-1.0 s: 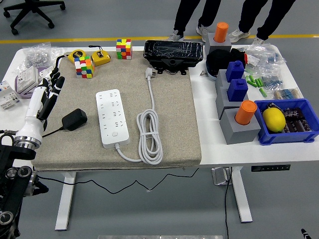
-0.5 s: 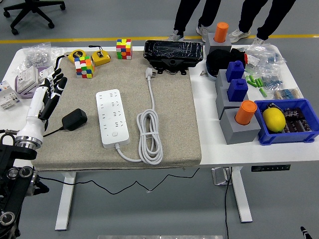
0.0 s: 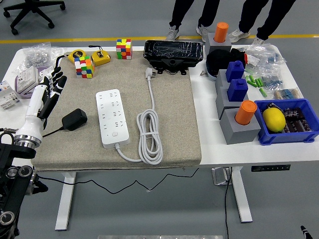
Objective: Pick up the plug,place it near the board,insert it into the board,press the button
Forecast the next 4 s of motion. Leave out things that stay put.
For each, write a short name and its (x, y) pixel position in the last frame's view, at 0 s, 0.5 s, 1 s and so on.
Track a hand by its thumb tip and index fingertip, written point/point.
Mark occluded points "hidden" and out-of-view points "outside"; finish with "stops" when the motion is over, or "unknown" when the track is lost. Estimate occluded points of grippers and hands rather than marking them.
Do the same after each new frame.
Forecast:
left robot hand: (65, 77)/(59, 68) (66, 81)/(60, 72) (65, 81)/(58, 71) (59, 79)/(55, 69) (41, 71)/(50, 64) (43, 72)/(60, 68) (43, 72)/(61, 68) (38, 71)/(55, 67) (33, 70)/(50, 65)

